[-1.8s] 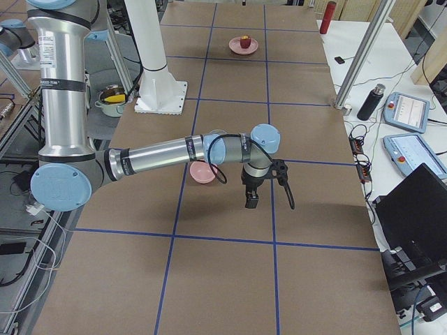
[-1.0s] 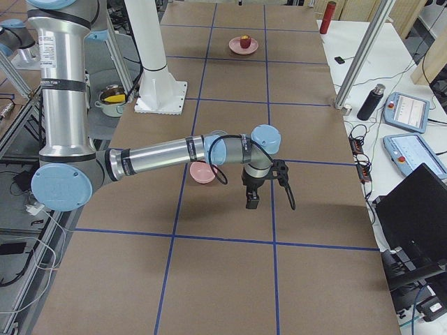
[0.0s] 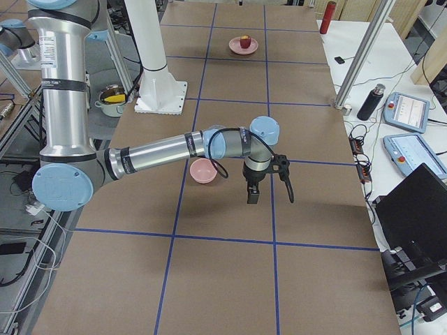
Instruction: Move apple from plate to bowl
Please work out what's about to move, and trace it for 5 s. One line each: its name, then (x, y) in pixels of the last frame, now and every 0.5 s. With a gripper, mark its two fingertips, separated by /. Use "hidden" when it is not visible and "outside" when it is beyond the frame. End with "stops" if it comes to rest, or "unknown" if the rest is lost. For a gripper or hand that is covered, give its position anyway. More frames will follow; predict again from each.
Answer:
pink bowl: (203, 171) (203, 171) (203, 171) (203, 171) (203, 171) (206, 168) (209, 165) (224, 145) (252, 110) (259, 99) (261, 96)
robot's left gripper: (243, 0)/(241, 5) (243, 0)/(241, 5) (244, 0)/(241, 5) (244, 0)/(241, 5) (244, 0)/(241, 5) (244, 0)/(241, 5) (244, 0)/(241, 5) (250, 3)/(247, 8) (254, 18)/(253, 24) (254, 25)/(252, 31) (249, 32)/(247, 39)
robot's right gripper: (248, 182)/(250, 203) (244, 171)/(245, 191) (226, 159)/(227, 178) (205, 168)/(208, 186) (206, 172)/(210, 189) (207, 176)/(209, 186) (210, 175)/(210, 175) (232, 151)/(232, 152) (254, 114)/(254, 114) (266, 102)/(266, 102) (267, 100)/(267, 101)

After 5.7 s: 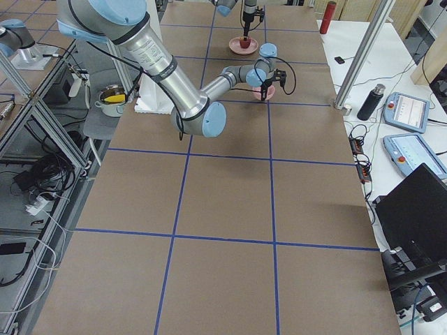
red apple: (245, 42) (245, 42) (245, 42) (245, 42) (245, 42) (246, 41) (250, 48) (255, 60) (258, 71) (260, 82) (262, 92)
robot's left gripper: (246, 33)/(244, 40) (246, 35)/(245, 41) (248, 34)/(246, 41) (248, 34)/(246, 41) (247, 35)/(245, 42) (246, 37)/(244, 42) (253, 37)/(252, 43) (255, 59)/(256, 66) (266, 79)/(267, 86) (265, 85)/(266, 93) (262, 77)/(263, 86)
robot's right gripper: (263, 100)/(263, 100) (263, 99)/(263, 100) (263, 101)/(263, 102) (266, 93)/(265, 104) (271, 98)/(269, 113) (272, 105)/(270, 120) (272, 122)/(272, 138) (270, 159)/(272, 178) (269, 175)/(273, 193) stops

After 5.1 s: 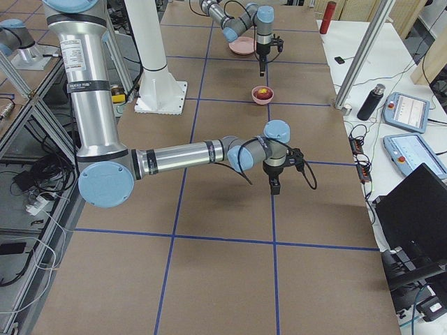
robot's left gripper: (261, 72)/(261, 80) (257, 32)/(254, 39) (254, 7)/(250, 13) (253, 4)/(250, 10) (253, 4)/(250, 10) (252, 6)/(249, 12) (253, 3)/(251, 8) (256, 2)/(253, 7) stops
robot's right gripper: (269, 174)/(273, 193) (268, 175)/(272, 194) (268, 176)/(272, 194) (267, 184)/(270, 204) (266, 185)/(268, 206) (264, 185)/(265, 207) (262, 187)/(263, 210) (262, 188)/(263, 210) (262, 189)/(263, 211) (259, 193)/(259, 215) (258, 193)/(260, 215)

